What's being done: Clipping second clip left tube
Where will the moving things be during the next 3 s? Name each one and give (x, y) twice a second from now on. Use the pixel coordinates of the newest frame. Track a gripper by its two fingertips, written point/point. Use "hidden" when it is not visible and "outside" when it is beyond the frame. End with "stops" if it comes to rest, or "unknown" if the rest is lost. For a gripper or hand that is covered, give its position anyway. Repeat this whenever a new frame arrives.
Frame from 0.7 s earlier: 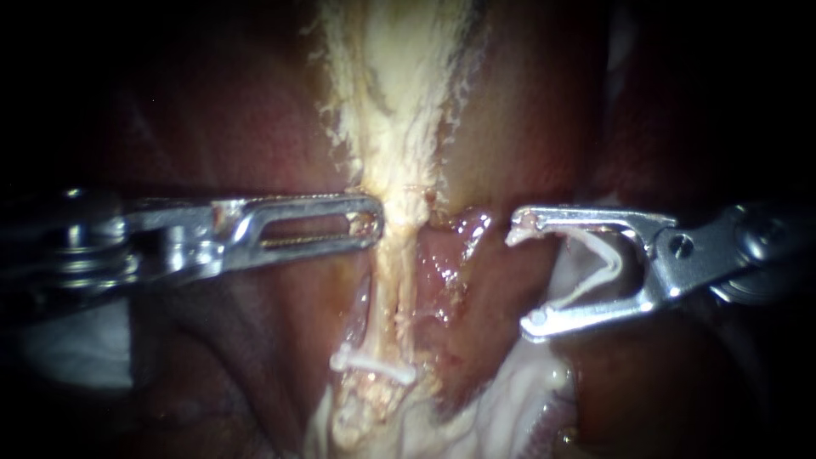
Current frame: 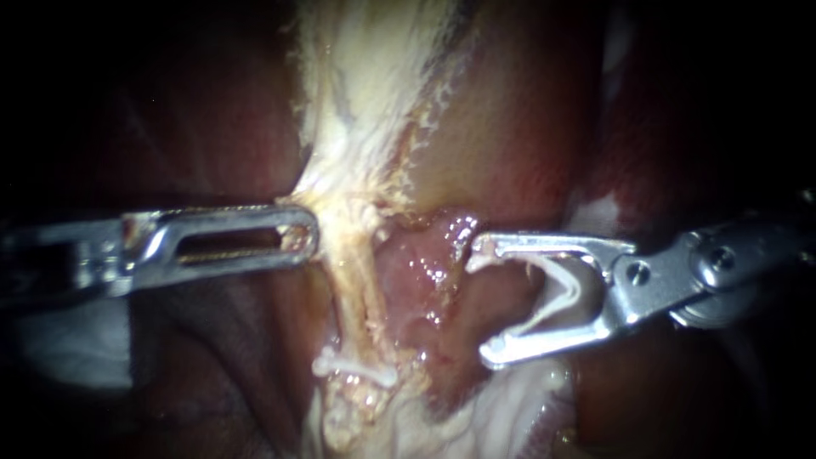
open white surgical clip: (529, 297) (447, 340) (404, 337) (379, 334) (358, 348) (337, 362) (320, 374)
closed white surgical clip: (356, 367) (351, 368) (344, 368) (335, 367) (333, 369) stops
left gripper: (318, 233)/(312, 237) (307, 231)/(302, 236) (303, 235)/(298, 240) stops
right gripper: (473, 244)/(482, 356) (395, 292)/(403, 394) (356, 295)/(361, 388) (342, 292)/(335, 382) (317, 310)/(313, 395) (293, 328)/(292, 408) (273, 343)/(274, 418)

